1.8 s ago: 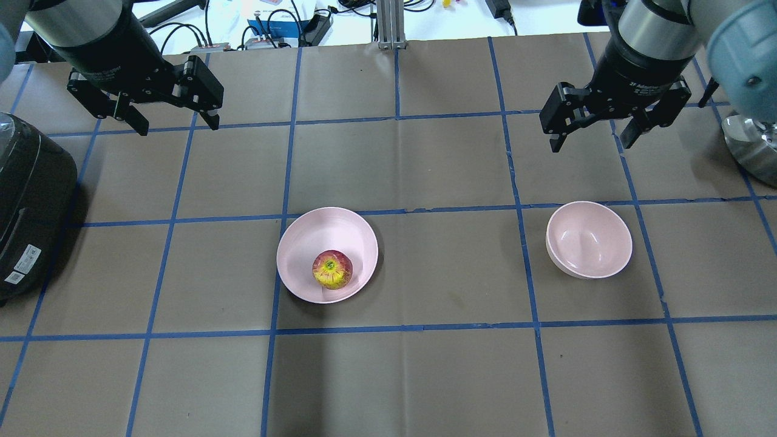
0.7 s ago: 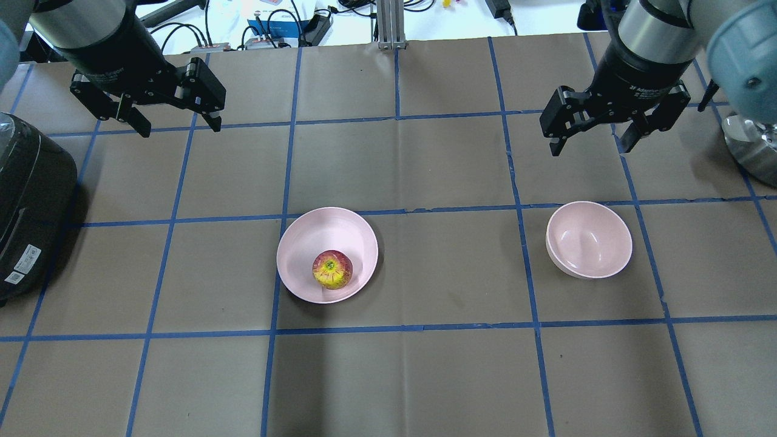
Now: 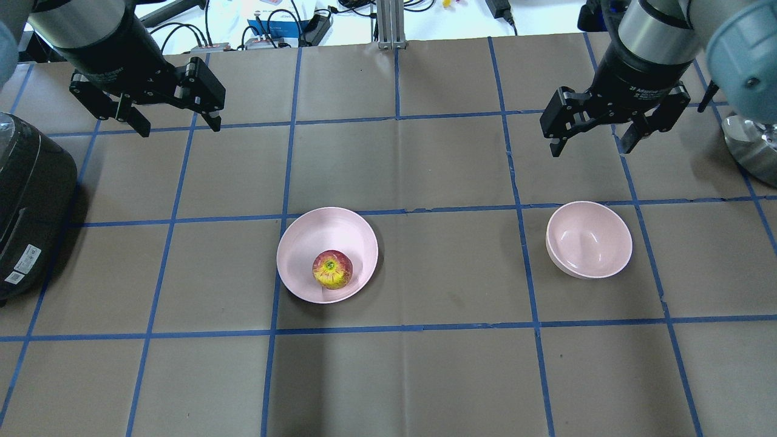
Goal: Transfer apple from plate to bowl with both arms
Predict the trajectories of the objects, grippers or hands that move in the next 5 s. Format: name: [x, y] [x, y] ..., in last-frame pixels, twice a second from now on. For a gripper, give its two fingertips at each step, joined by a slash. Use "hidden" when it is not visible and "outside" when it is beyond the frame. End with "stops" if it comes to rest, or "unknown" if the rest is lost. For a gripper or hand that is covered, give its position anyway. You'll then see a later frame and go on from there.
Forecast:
pink bowl: [589, 239] [589, 239] [589, 239] [589, 239] [589, 239] [589, 239] [589, 239] [589, 239] [589, 240] [587, 238] [555, 218]
robot's left gripper: [151, 131]/[216, 126] [151, 131]/[216, 126] [151, 132]/[216, 126] [151, 132]/[216, 127] [150, 131]/[215, 126] [157, 142]/[220, 137] [192, 184]/[249, 178] [251, 236]/[302, 231] [287, 260]/[334, 255] [303, 264]/[348, 259] [308, 268]/[351, 263]
robot's right gripper: [557, 149]/[622, 147] [557, 151]/[622, 149] [558, 151]/[622, 149] [558, 151]/[622, 149] [558, 151]/[622, 149] [559, 158]/[623, 156] [611, 197]/[674, 194] [630, 228]/[681, 228] [611, 237]/[651, 239] [619, 241]/[624, 241] [594, 218]/[596, 219]

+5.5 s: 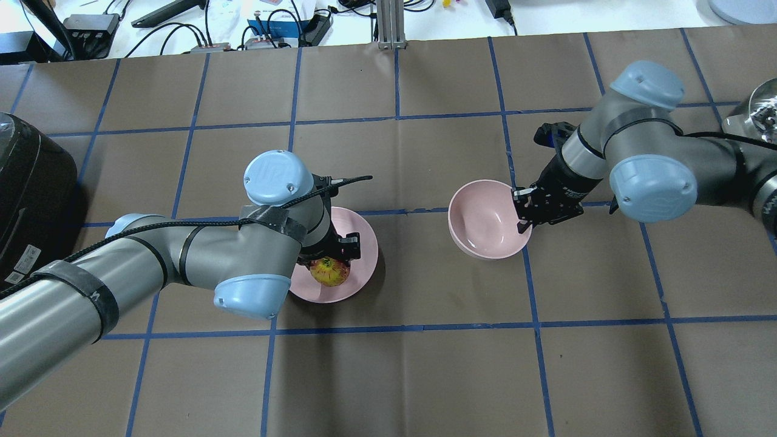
red-yellow apple: [329, 267] [322, 260] [318, 252] [356, 244] [411, 217] [452, 224] [468, 238] [476, 247] stops
pink bowl: [489, 220] [476, 236] stops
robot's left gripper: [313, 265]/[346, 262] [307, 254]/[342, 250] [298, 250]/[337, 245] [336, 243]/[375, 233] [391, 217]/[427, 205] [431, 228]/[462, 211] [456, 244]/[485, 227] [454, 247]/[489, 229] [427, 230]/[472, 209] [326, 188]/[383, 170] [227, 161]/[290, 160]
robot's right gripper: [527, 223]/[529, 224] [510, 237]/[513, 238] [516, 218]/[553, 224] [584, 184]/[641, 187] [610, 181]/[679, 184] [599, 185]/[668, 187] [617, 192]/[688, 191] [632, 191]/[705, 188] [636, 160]/[709, 156] [589, 150]/[656, 150] [553, 149]/[617, 148]

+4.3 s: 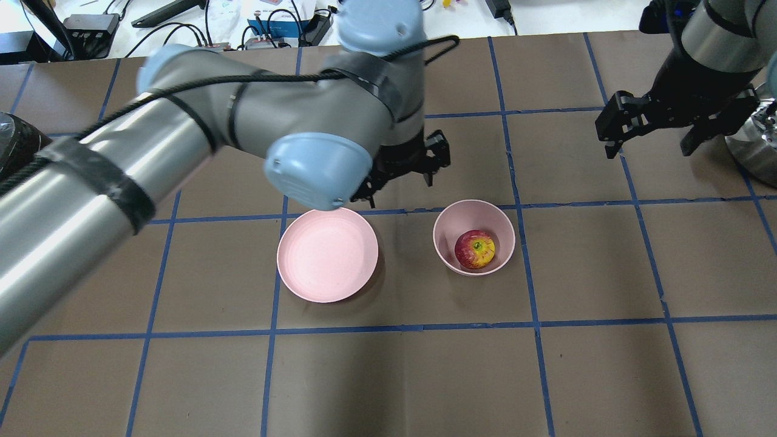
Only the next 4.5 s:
robot's left gripper: [373, 203]/[425, 184] [258, 172]/[321, 163] [203, 151]/[264, 158] [197, 150]/[258, 157] stops
robot's right gripper: [612, 152]/[682, 150] [559, 150]/[624, 150] [552, 142]/[617, 142] [555, 126]/[620, 126] [556, 123]/[621, 122] [556, 126]/[620, 125] [556, 127]/[621, 126] [555, 134]/[619, 133] stops

